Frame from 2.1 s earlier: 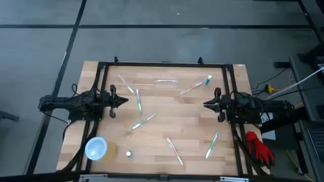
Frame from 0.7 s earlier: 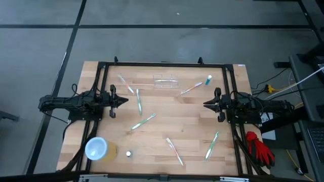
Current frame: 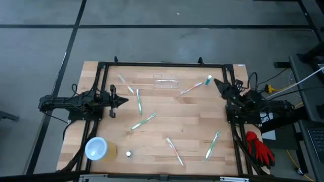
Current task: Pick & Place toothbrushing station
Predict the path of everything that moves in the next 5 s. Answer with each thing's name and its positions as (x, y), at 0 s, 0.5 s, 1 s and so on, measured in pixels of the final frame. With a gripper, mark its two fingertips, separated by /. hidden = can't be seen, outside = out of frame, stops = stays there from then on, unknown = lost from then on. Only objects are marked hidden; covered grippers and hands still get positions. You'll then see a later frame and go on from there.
robot's left gripper: (129, 100)/(129, 100) (129, 98)/(129, 98) (103, 72)/(103, 72) (69, 76)/(69, 76) (112, 62)/(112, 62) (112, 89)/(112, 89) (129, 121)/(129, 121) (135, 127)/(135, 128) (132, 145)/(132, 145) (129, 166)/(129, 166) (126, 167)/(126, 167)
robot's right gripper: (215, 79)/(215, 79) (213, 83)/(212, 83) (234, 76)/(232, 74) (253, 73)/(251, 70) (240, 63)/(241, 61) (231, 82)/(232, 80) (230, 84)/(231, 83) (230, 84)/(231, 83) (230, 89)/(230, 88) (230, 93)/(230, 91) (231, 95)/(231, 93)

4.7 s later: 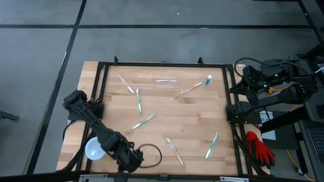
robot's left gripper: (129, 169)/(129, 170) (132, 158)/(132, 159) (131, 153)/(131, 155) (135, 153)/(134, 159) (131, 152)/(131, 159) (127, 150)/(126, 157) (129, 151)/(128, 158) (127, 148)/(126, 155) (128, 151)/(128, 157) stops
robot's right gripper: (230, 92)/(230, 90) (233, 94)/(233, 92) (241, 87)/(240, 85) (243, 86)/(243, 84) stops

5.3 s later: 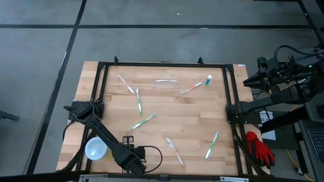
small teal toothpaste tube with white cap: hidden hidden hidden hidden hidden (163, 71) (165, 74) hidden hidden (165, 79) hidden
robot's left gripper: (130, 152)/(130, 157) (129, 152)/(130, 156) (141, 144)/(142, 147) (160, 97)/(161, 100) (161, 71)/(162, 74) (160, 70)/(160, 73) (165, 69)/(165, 72) (166, 71)/(166, 74) stops
robot's right gripper: (243, 85)/(243, 83) (243, 86)/(243, 83) (243, 86)/(243, 83) (244, 88)/(243, 85) (245, 85)/(244, 82) (242, 77)/(241, 75) stops

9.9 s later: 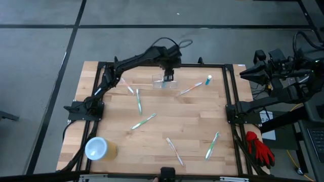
robot's left gripper: (173, 67)/(173, 72) (160, 61)/(161, 65) (154, 70)/(155, 74) (150, 72)/(152, 76) (150, 71)/(152, 75) (149, 70)/(151, 74) (149, 69)/(151, 74) (150, 66)/(152, 70) stops
robot's right gripper: (240, 77)/(239, 74) (242, 73)/(243, 71) (236, 78)/(237, 76) (225, 78)/(226, 76) (209, 79)/(210, 78) (208, 72)/(210, 72) (212, 74)/(213, 73) (211, 76)/(215, 72) (209, 77)/(213, 73) (209, 79)/(213, 75) (207, 79)/(212, 76)

